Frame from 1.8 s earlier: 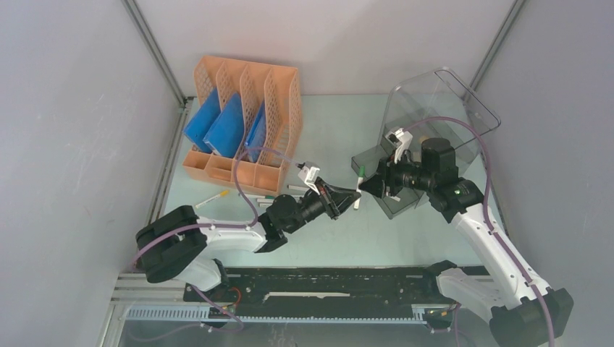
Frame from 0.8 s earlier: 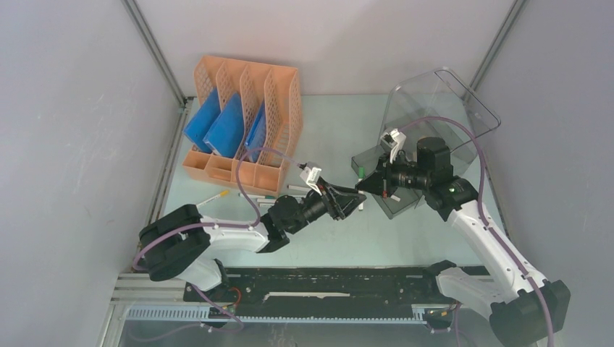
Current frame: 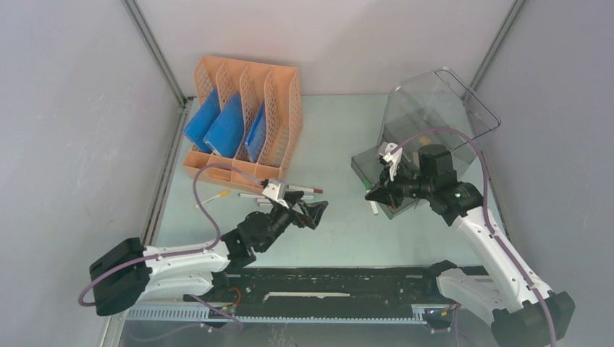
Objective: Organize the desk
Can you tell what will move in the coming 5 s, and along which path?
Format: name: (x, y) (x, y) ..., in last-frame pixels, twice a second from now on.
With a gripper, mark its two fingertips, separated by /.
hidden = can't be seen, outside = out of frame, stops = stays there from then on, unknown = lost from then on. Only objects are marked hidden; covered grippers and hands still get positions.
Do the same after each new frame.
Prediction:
white marker with green cap: (371, 197) hidden (391, 189) (391, 191) (390, 194) hidden hidden (386, 193) stops
robot's left gripper: (304, 191)/(326, 201) (284, 200)/(307, 205) (281, 202)/(304, 206) (281, 202)/(303, 204) (283, 204)/(304, 206) (285, 211)/(304, 209) (278, 210)/(289, 202) (273, 210)/(283, 203) stops
robot's right gripper: (367, 194)/(367, 194) (381, 187)/(381, 187) (391, 183)/(391, 183) (391, 185)/(391, 185) (386, 189)/(390, 185) (379, 190)/(390, 180) stops

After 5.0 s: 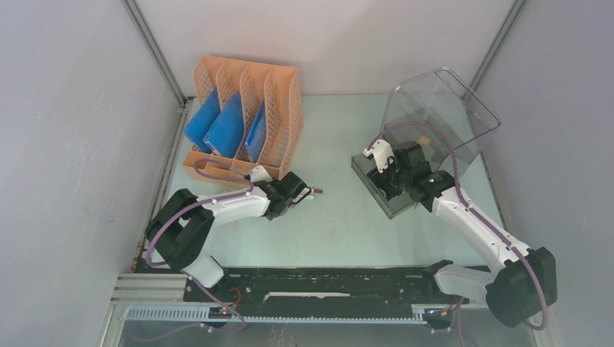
white marker with orange cap: (275, 204) (275, 204) (273, 204) (271, 205) (271, 205) (272, 205) (272, 205) (271, 206) (264, 214) (263, 219) (273, 216)
robot's left gripper: (271, 209)/(281, 201) (272, 208)/(277, 204) (268, 212)/(273, 208) (263, 216)/(271, 210) (261, 218)/(271, 210) (261, 219)/(274, 208) (266, 217)/(278, 207) (268, 216)/(273, 211) (263, 220)/(264, 220) (257, 228)/(257, 227) (271, 225)/(271, 224)
robot's right gripper: (379, 188)/(390, 177) (379, 188)/(390, 177) (379, 188)/(390, 177) (379, 188)/(390, 177) (379, 188)/(390, 177) (378, 188)/(390, 177) (378, 188)/(390, 176) (379, 188)/(390, 176) (379, 188)/(390, 176) (378, 188)/(389, 176) (368, 196)/(377, 183)

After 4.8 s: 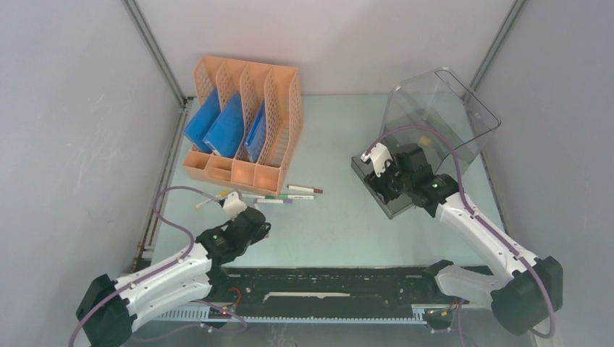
white marker with orange cap: (265, 220) (291, 206) (319, 190) (341, 186) (350, 188) (354, 189) (357, 191) (359, 193) (369, 191) (387, 183) (388, 187)
robot's left gripper: (263, 225)/(263, 225) (291, 213)/(291, 213) (322, 191)/(322, 191) (341, 194)/(341, 194) (352, 194)/(353, 194) (356, 196)/(356, 196) (358, 197)/(358, 197) (346, 193)/(354, 199) (307, 191)/(325, 202) (285, 195)/(306, 202) (281, 197)/(302, 203)
robot's right gripper: (373, 191)/(384, 179) (359, 208)/(365, 195) (358, 208)/(362, 195) (355, 196)/(361, 186) (352, 192)/(358, 183) (351, 191)/(356, 185) (352, 190)/(353, 188) (352, 190)/(352, 190) (366, 189)/(366, 189) (387, 182)/(387, 182) (389, 184)/(389, 184)

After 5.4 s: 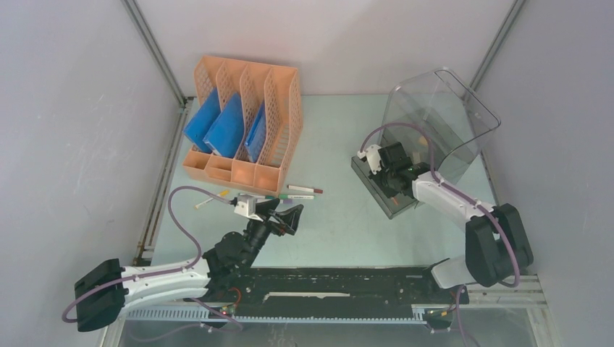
robot's left gripper: (280, 198)/(301, 204) (278, 198)/(300, 204) (278, 199)/(299, 204) (275, 202)/(297, 205) (266, 205)/(287, 201) (267, 204)/(285, 193) (271, 207)/(283, 199) (270, 208)/(283, 201) (270, 205)/(282, 197) (270, 206)/(280, 199) (270, 208)/(275, 205)

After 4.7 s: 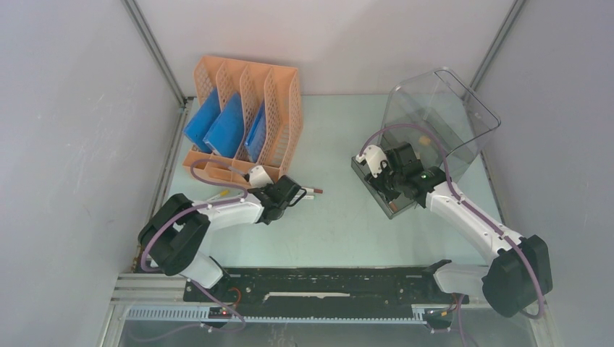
white marker with purple cap: hidden hidden (265, 215) (264, 215) (264, 215) (276, 214) (293, 209) (319, 184) (343, 175) (354, 174) (362, 175)
robot's left gripper: (272, 204)/(278, 200) (268, 214)/(271, 212) (263, 221)/(270, 218) (258, 215)/(267, 212) (264, 210)/(264, 210) (270, 223)/(270, 223) (293, 203)/(293, 203) (321, 176)/(321, 176) (345, 169)/(345, 169) (356, 169)/(356, 169) (365, 171)/(365, 171)
robot's right gripper: (378, 193)/(385, 185) (379, 193)/(385, 185) (378, 193)/(385, 185) (378, 193)/(385, 185) (378, 193)/(385, 185) (373, 195)/(379, 187) (363, 202)/(368, 192) (359, 208)/(363, 197) (357, 203)/(362, 192) (356, 192)/(362, 184) (356, 187)/(362, 181)

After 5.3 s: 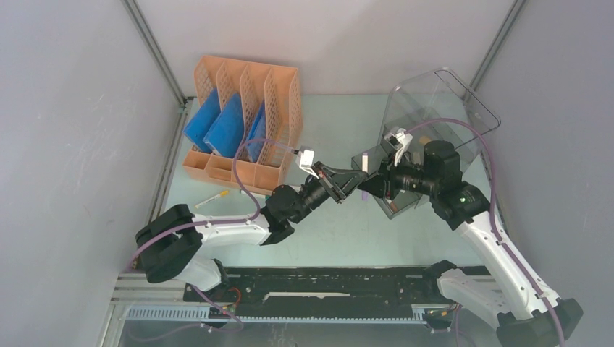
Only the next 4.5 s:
robot's left gripper: (366, 173)/(366, 173) (353, 168)/(364, 176) (301, 178)/(320, 188) (281, 193)/(303, 197) (281, 198)/(303, 201) (281, 201)/(303, 203) (283, 199)/(305, 201) (294, 193)/(316, 201) (300, 193)/(315, 203) (298, 192)/(309, 201)
robot's right gripper: (358, 185)/(360, 182) (361, 185)/(361, 185) (373, 186)/(373, 186) (382, 184)/(382, 184) (387, 186)/(387, 186) (388, 188)/(390, 186) stops

